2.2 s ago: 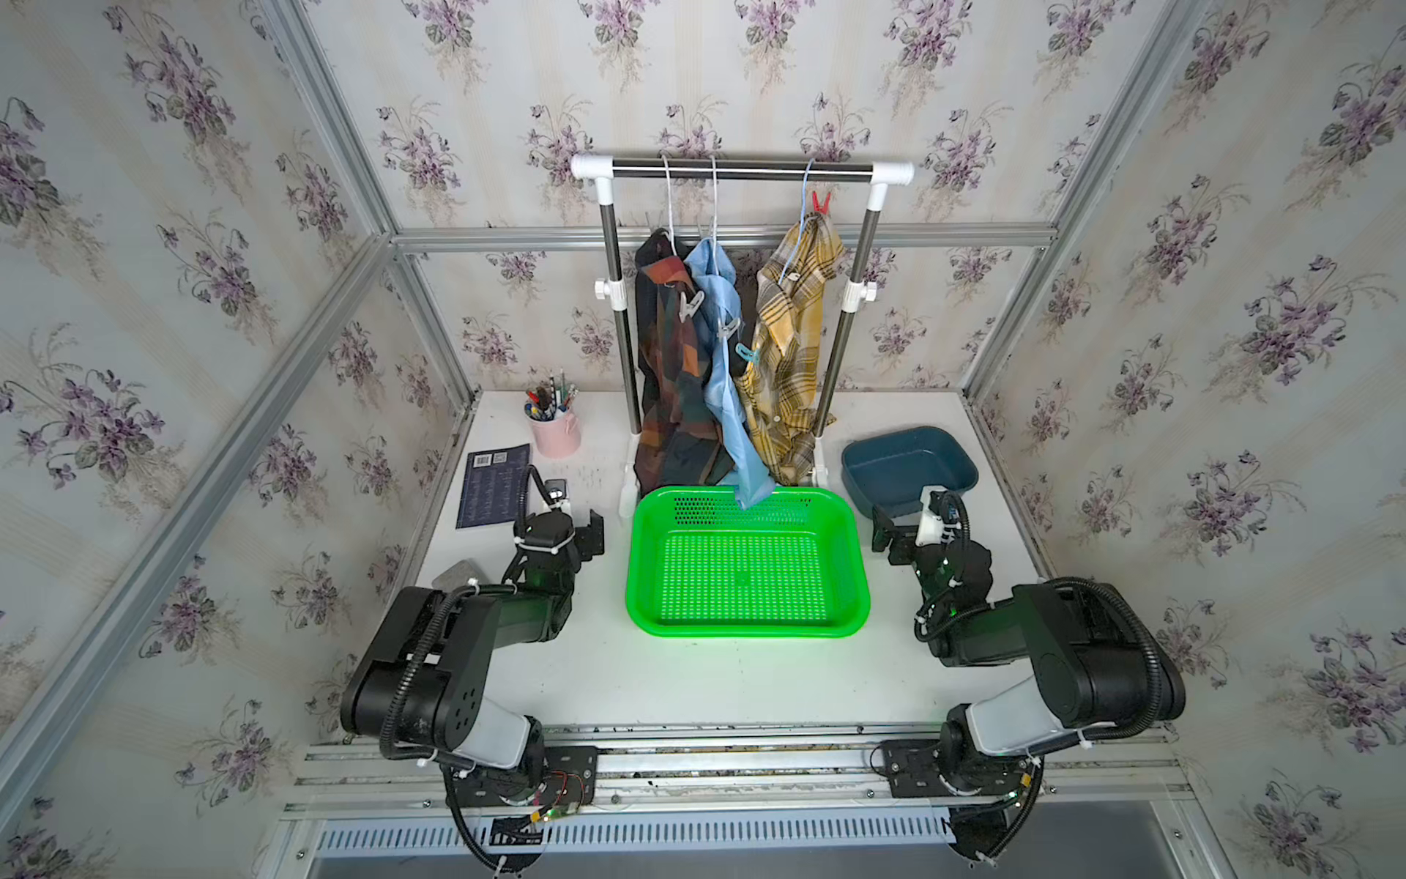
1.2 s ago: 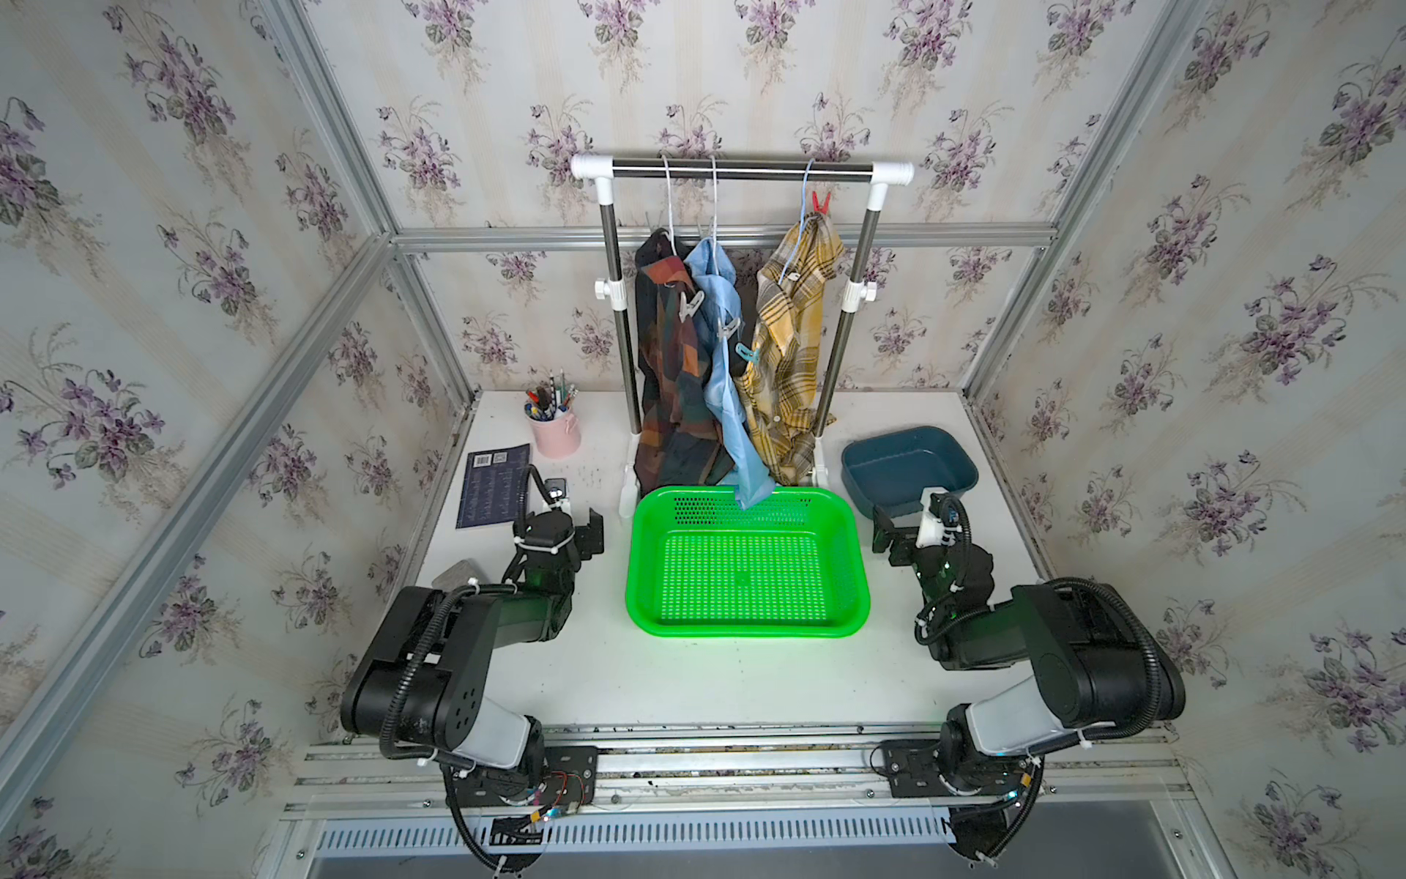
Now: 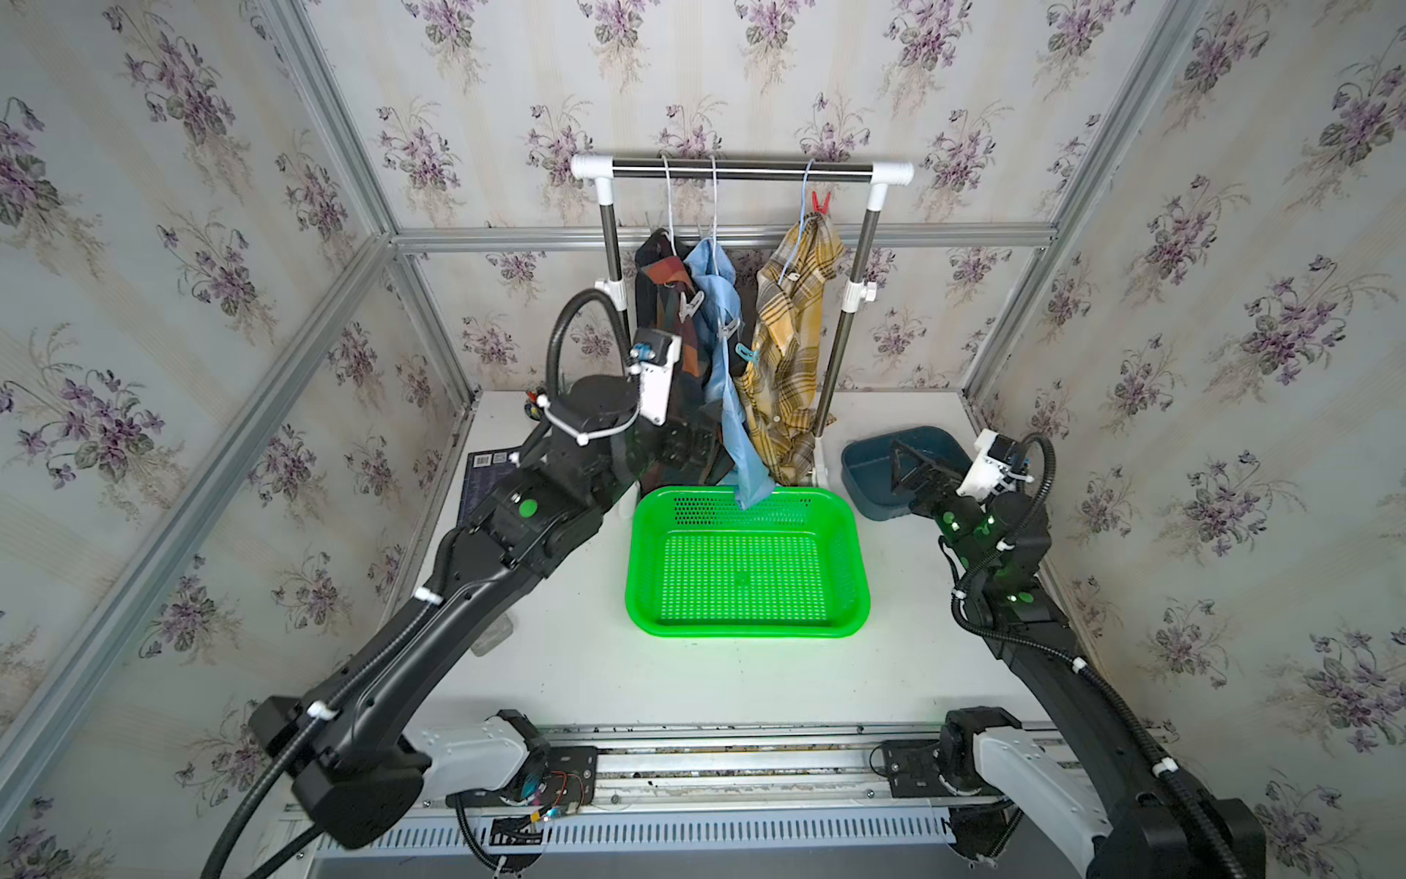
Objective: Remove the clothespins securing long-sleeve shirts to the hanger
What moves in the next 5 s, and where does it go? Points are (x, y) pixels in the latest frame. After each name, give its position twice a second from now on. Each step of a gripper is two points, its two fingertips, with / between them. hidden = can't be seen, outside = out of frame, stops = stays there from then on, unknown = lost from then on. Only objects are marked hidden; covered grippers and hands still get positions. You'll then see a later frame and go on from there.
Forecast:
yellow plaid shirt: (787, 352) (787, 352) (789, 352) (793, 352) (795, 352) (797, 352) (797, 343) (782, 356) (776, 375) (781, 385) (763, 429)
light blue wire hanger: (795, 246) (795, 246) (798, 246) (804, 246) (810, 246) (818, 246) (814, 232) (788, 238) (785, 226) (797, 184) (782, 232)
red clothespin: (819, 204) (819, 204) (825, 202) (827, 200) (824, 199) (838, 200) (847, 192) (828, 192) (852, 160) (905, 98) (877, 163)
robot's left gripper: (650, 380)/(717, 402) (767, 292)/(830, 318) (761, 294)/(816, 315) (784, 306)/(806, 315) (796, 303)/(818, 313) (810, 303)/(811, 303) (788, 271)/(792, 272) (738, 302)/(742, 304) (721, 364)/(725, 367) (699, 316)/(704, 320) (701, 354)/(705, 358)
robot's right gripper: (897, 443)/(936, 458) (847, 493)/(884, 502) (847, 517)/(881, 520) (846, 519)/(878, 522) (845, 520)/(876, 523) (847, 521)/(877, 523) (842, 509)/(872, 512) (830, 461)/(857, 467) (836, 424)/(863, 433) (876, 350)/(908, 369) (799, 435)/(833, 438)

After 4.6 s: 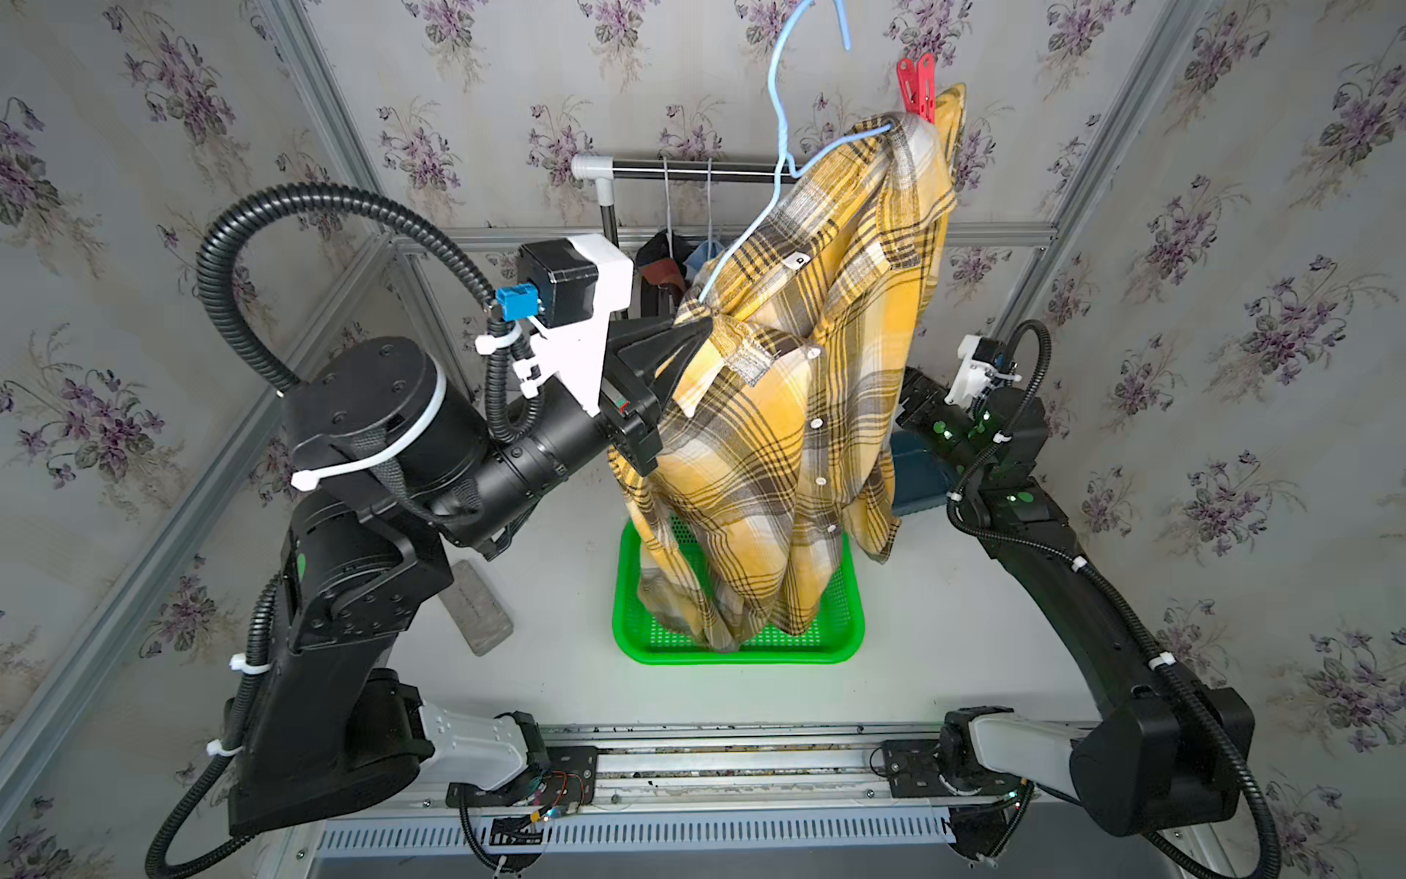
yellow plaid shirt: (782, 387) (758, 439) (716, 466) (777, 452) (838, 439) (864, 439) (823, 455) (783, 477) (758, 496) (751, 514) (748, 536)
light blue wire hanger: (800, 176) (778, 246) (743, 290) (829, 278) (915, 266) (940, 272) (852, 321) (777, 361) (747, 376) (758, 402) (752, 442)
red clothespin: (916, 86) (868, 182) (822, 215) (912, 215) (1003, 214) (1033, 226) (943, 262) (863, 294) (825, 315) (826, 349) (841, 392)
green plastic basket: (738, 587) (738, 587) (738, 587) (752, 588) (765, 588) stops
robot's left gripper: (705, 315)/(710, 319) (683, 355)/(688, 359) (665, 380)/(669, 384) (762, 434)/(766, 437) (852, 347)/(855, 351) (874, 333)/(877, 336) (759, 385)/(762, 388) (698, 452)/(701, 455) (656, 452)/(659, 455) (684, 468)/(687, 472) (670, 511)/(673, 515)
robot's right gripper: (874, 361)/(907, 380) (774, 455)/(807, 454) (717, 504)/(752, 500) (784, 533)/(817, 544) (801, 547)/(833, 561) (801, 548)/(832, 561) (812, 536)/(845, 545) (842, 495)/(884, 505) (772, 556)/(802, 546) (847, 526)/(892, 541) (881, 460)/(914, 485)

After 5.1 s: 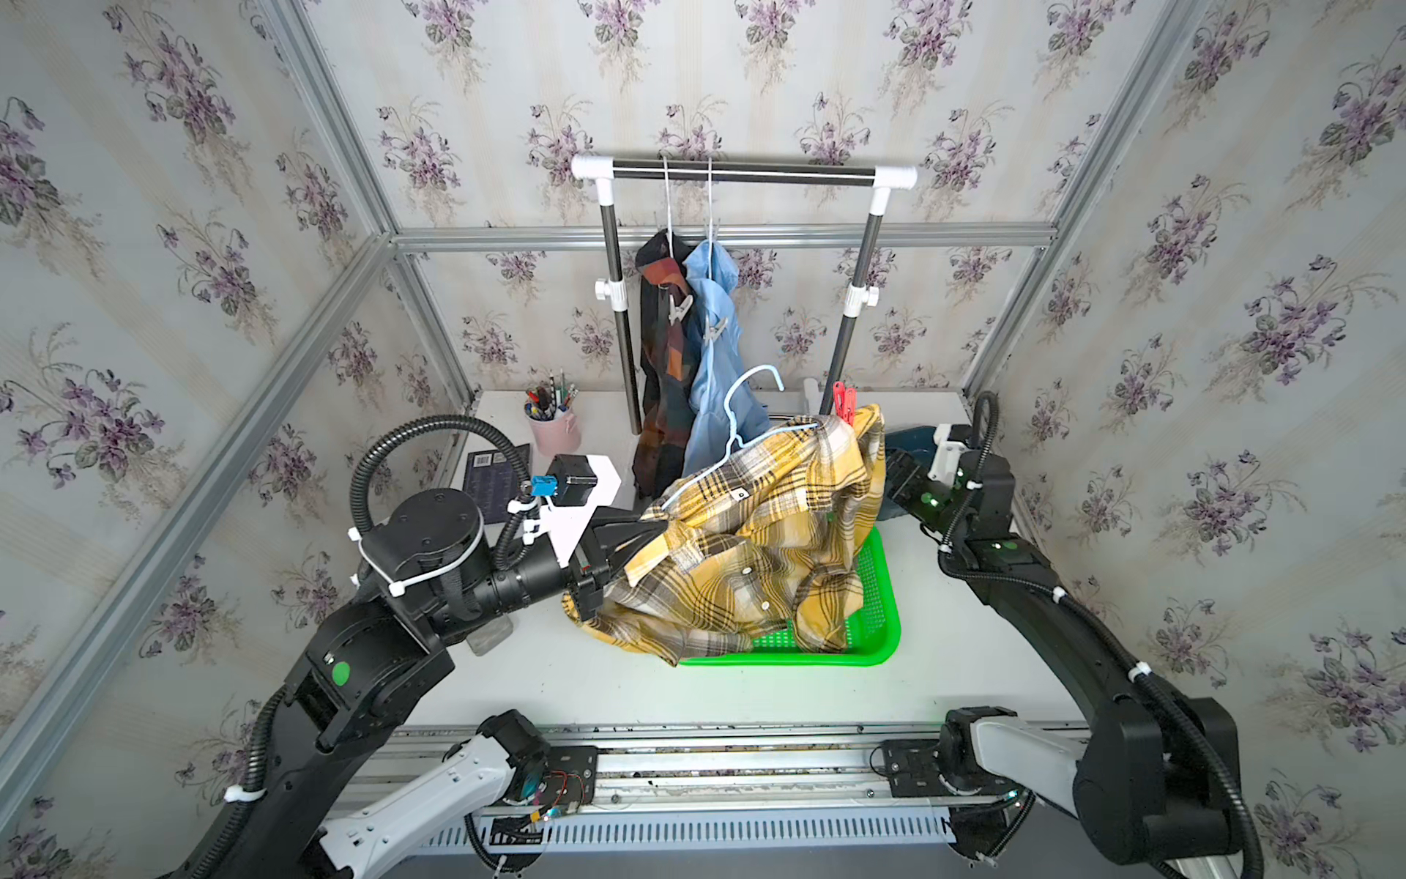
yellow plaid shirt: (747, 541) (751, 560) (743, 578) stops
light blue wire hanger: (751, 450) (776, 477) (795, 488) (782, 472) (811, 525) (825, 557) (828, 567) stops
red clothespin: (844, 400) (852, 450) (852, 461) (824, 431) (849, 468) (860, 490) (857, 498) stops
robot's left gripper: (666, 516)/(668, 520) (699, 528)/(701, 531) (736, 530)/(739, 533) (725, 513)/(728, 516) (756, 545)/(758, 548) (774, 582)/(775, 584) (783, 592)/(783, 594) (788, 593)/(788, 596) stops
robot's right gripper: (863, 453)/(896, 476) (866, 498)/(901, 522) (861, 541)/(884, 570) (845, 504)/(866, 530) (896, 456)/(921, 485) (880, 483)/(900, 511) (874, 483)/(891, 506) (861, 487)/(876, 508) (859, 498)/(870, 517) stops

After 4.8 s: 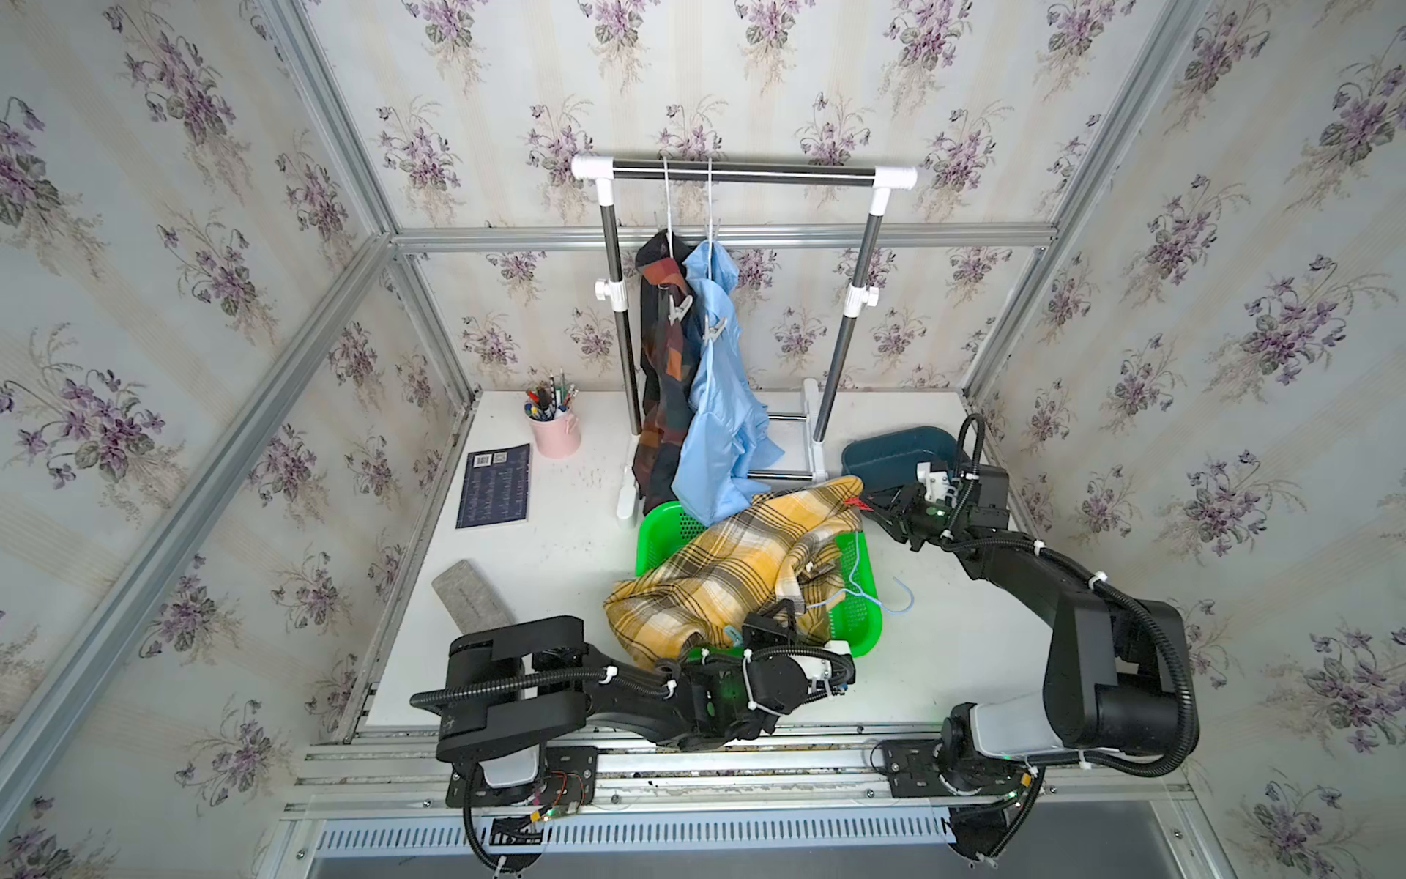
yellow plaid shirt: (736, 574) (736, 574) (736, 574) (744, 567) (752, 560) (760, 554) (769, 551) (777, 549) (786, 549) stops
light blue wire hanger: (828, 578) (827, 578) (826, 578) (833, 563) (841, 547) (848, 532) stops
red clothespin: (857, 503) (872, 503) (887, 503) hidden hidden hidden hidden hidden hidden hidden hidden
robot's left gripper: (790, 604)/(790, 606) (790, 605)/(790, 608) (786, 603)/(786, 605) (786, 582)/(787, 585) (785, 542)/(787, 545) (803, 552)/(805, 555) (808, 563)/(809, 566) (781, 509)/(813, 566) (742, 543)/(769, 593) (751, 591)/(768, 626) (747, 592)/(763, 621)
robot's right gripper: (863, 497)/(867, 508) (865, 506)/(867, 510) (899, 506)/(901, 509) (915, 457)/(916, 460) (913, 438)/(926, 469) (896, 469)/(904, 498) (864, 505)/(865, 517) (865, 508)/(865, 509) stops

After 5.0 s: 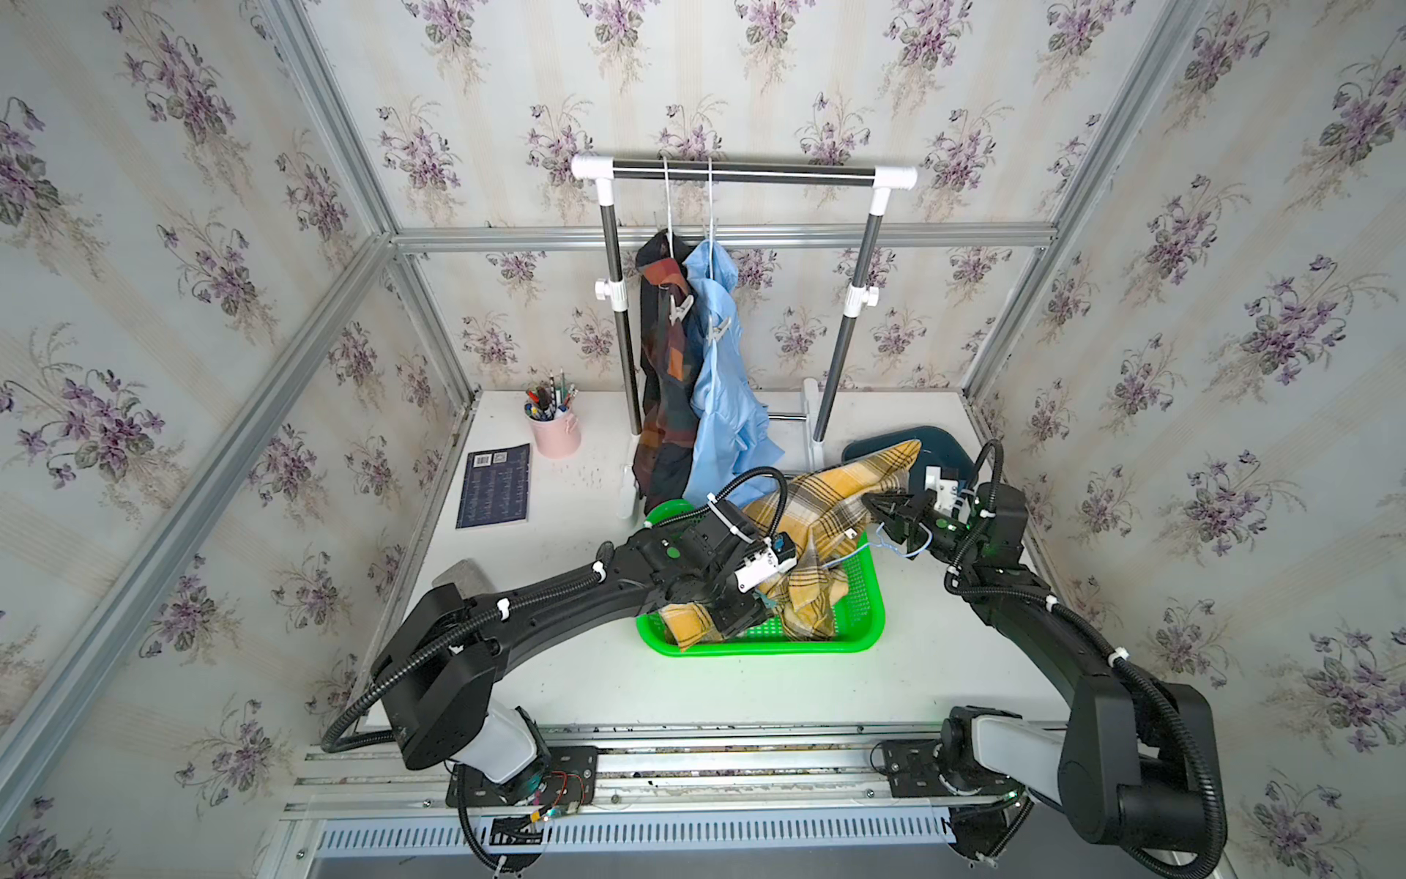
yellow plaid shirt: (793, 549) (793, 549) (793, 549) (793, 549) (793, 548) (775, 558) (765, 566) (758, 574) stops
light blue wire hanger: (848, 525) (848, 525) (848, 525) (848, 525) (848, 523) (820, 523) (814, 533) (815, 545) (819, 552) (827, 565) (830, 572)
teal clothespin: hidden hidden hidden hidden hidden (745, 571) (749, 552) (753, 527) (767, 529) stops
robot's left gripper: (747, 592)/(763, 621) (737, 582)/(755, 614) (748, 587)/(764, 616) (748, 593)/(760, 614) (750, 600)/(756, 609) (741, 582)/(744, 588) (710, 539)/(716, 546) (737, 531)/(743, 538) (752, 528)/(758, 535) stops
robot's right gripper: (865, 498)/(865, 499) (864, 498)/(864, 499) (863, 501)/(863, 502) (863, 499)/(863, 500) (864, 497)/(864, 498) (831, 498)/(831, 499) (798, 521)/(801, 527) (831, 514)/(853, 534) (822, 518)/(865, 520) (849, 489)/(899, 492) (873, 459)/(918, 471)

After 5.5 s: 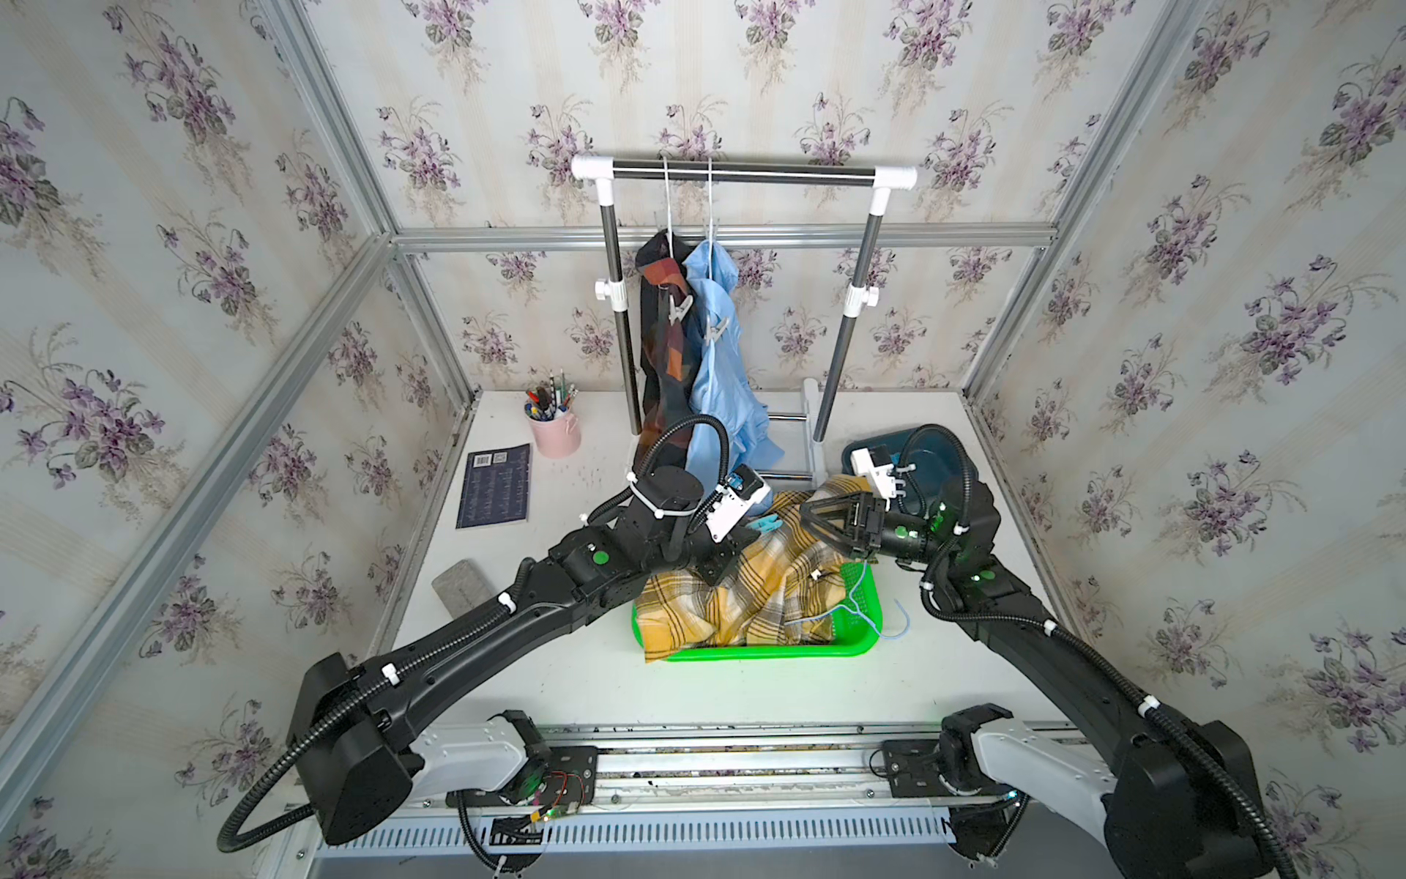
teal clothespin: (764, 523) (768, 527) (771, 530) (770, 530) (800, 513) (886, 463) (897, 452) (907, 464) stops
robot's left gripper: (751, 527)/(759, 537) (759, 528)/(766, 539) (766, 533)/(773, 544) (766, 532)/(777, 548) (731, 503)/(774, 555) (704, 523)/(749, 575) (720, 544)/(761, 599) (742, 555)/(782, 608) (763, 564)/(804, 605) (761, 563)/(793, 591) (762, 558)/(790, 579)
robot's right gripper: (802, 509)/(802, 521) (778, 526)/(776, 539) (776, 521)/(775, 528) (774, 525)/(774, 527) (782, 516)/(782, 518) (889, 464)/(891, 468) (898, 431)/(909, 452) (908, 474)/(921, 493) (873, 591)/(883, 608) stops

